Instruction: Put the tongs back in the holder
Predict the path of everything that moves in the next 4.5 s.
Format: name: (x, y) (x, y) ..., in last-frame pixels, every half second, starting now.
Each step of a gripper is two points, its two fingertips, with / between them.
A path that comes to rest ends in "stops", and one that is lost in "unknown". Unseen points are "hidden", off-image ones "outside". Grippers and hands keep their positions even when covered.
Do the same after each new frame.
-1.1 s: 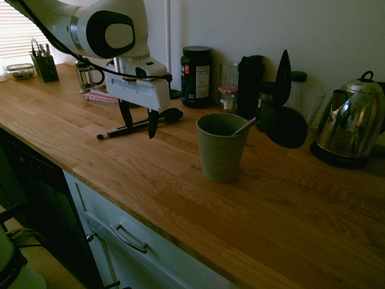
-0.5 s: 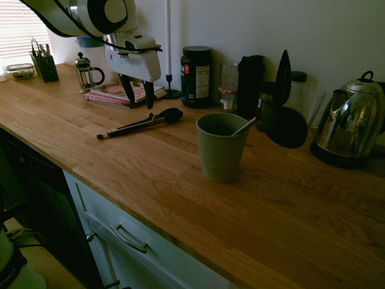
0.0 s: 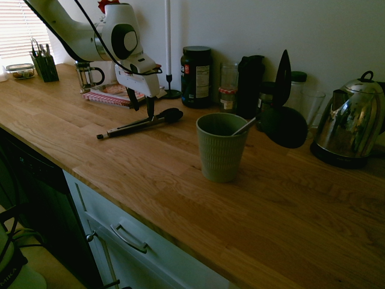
black and steel tongs: (145, 123) (145, 123) (145, 123) (148, 118) (150, 112) (168, 72) (196, 10) (225, 57) (227, 93) (226, 101)
robot gripper: (137, 111)/(151, 119) (140, 113)/(153, 121) (144, 118)/(152, 123) (148, 112)/(154, 116) (152, 106)/(156, 110) outside outside (219, 55)/(224, 58) (216, 89)/(224, 93) (208, 94)/(222, 101)

